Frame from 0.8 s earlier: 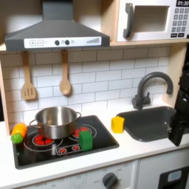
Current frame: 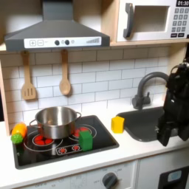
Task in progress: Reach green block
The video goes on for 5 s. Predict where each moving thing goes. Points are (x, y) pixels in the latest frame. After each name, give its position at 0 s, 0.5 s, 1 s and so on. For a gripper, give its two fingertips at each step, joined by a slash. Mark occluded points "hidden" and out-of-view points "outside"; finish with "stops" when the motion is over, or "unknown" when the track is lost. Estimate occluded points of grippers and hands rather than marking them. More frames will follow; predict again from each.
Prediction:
gripper: (165, 143)/(181, 138) (146, 138)/(162, 134) (128, 132)/(144, 128) (111, 128)/(127, 124) (97, 127)/(113, 123) (87, 128)/(102, 124) (81, 131)/(97, 127) (79, 135)/(94, 130) (78, 134)/(94, 130) (79, 135)/(95, 131) (78, 138)/(93, 134)

